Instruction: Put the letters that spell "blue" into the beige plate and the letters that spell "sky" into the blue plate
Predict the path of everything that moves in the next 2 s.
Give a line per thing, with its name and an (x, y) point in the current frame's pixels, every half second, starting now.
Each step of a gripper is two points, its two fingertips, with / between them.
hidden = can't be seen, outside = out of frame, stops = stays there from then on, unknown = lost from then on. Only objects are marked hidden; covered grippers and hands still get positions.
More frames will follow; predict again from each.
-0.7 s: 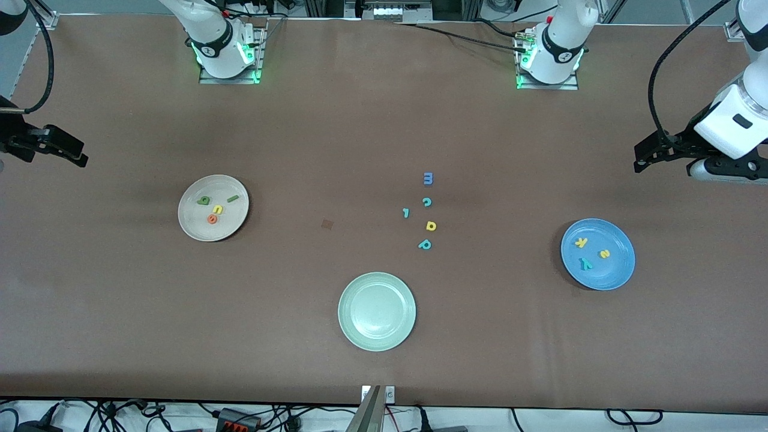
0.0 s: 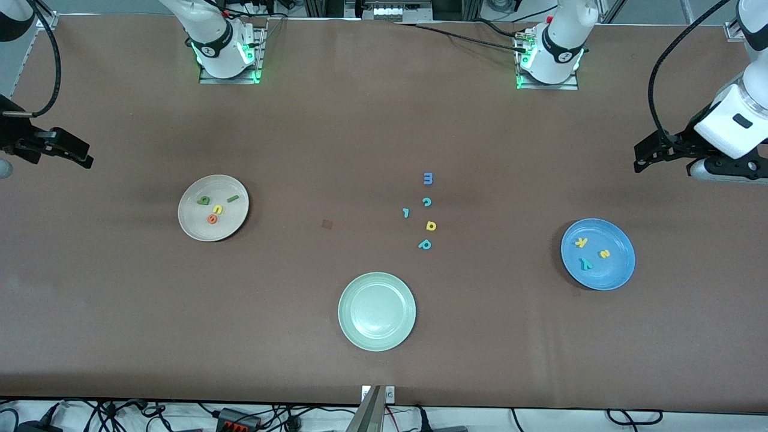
robot's right gripper: (41, 160)/(89, 164) (51, 153)/(98, 157) (51, 147)/(98, 151) stops

